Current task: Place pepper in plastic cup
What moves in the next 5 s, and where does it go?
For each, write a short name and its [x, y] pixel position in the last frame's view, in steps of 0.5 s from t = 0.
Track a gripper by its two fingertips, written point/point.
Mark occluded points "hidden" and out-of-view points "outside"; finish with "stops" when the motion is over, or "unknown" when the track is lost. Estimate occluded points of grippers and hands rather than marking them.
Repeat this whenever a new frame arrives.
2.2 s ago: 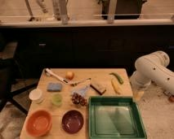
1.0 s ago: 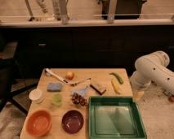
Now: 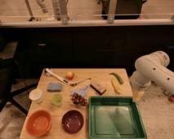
robot's right gripper: [135, 100]/[130, 81] [135, 100]/[130, 81] [135, 100]/[130, 81] [135, 100]/[130, 81] [135, 100]/[130, 81] [135, 100]/[130, 81] [135, 100]/[130, 81] [135, 100]/[130, 81] [129, 97]/[126, 78] [127, 94]/[127, 76] [125, 91]/[126, 74]

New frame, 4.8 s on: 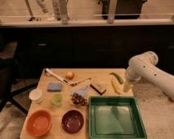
robot's right gripper: [125, 91]/[125, 74] [125, 91]/[125, 74] [127, 87]/[128, 70] [130, 85]/[132, 69] [130, 85]/[132, 71] [129, 84]/[131, 69] [126, 82]/[130, 69] [126, 82]/[130, 68] [126, 83]/[129, 70] [126, 85]/[130, 72] [124, 85]/[127, 73]

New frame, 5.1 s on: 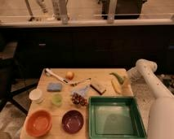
green chili pepper: [118, 77] [118, 77] [117, 77] [115, 77] [114, 76] [112, 75] [109, 75] [103, 75] [97, 77] [94, 77] [92, 77]
robot's right gripper: [123, 86]/[126, 73] [120, 86]/[122, 74] [120, 83]/[121, 76] [121, 80]/[121, 79] [121, 80]/[121, 79] [121, 78]/[121, 77] [116, 77]/[116, 77] [110, 78]/[110, 77] [104, 78]/[104, 77] [100, 79]/[100, 78] [100, 79]/[100, 78]

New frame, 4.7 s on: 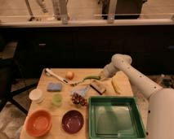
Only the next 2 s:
green chili pepper: [93, 77] [92, 77] [86, 77] [78, 78] [72, 81]
robot's right gripper: [100, 79]/[100, 78] [99, 78]/[99, 77] [93, 77]/[93, 76] [85, 77]/[85, 77] [79, 79]/[78, 78]

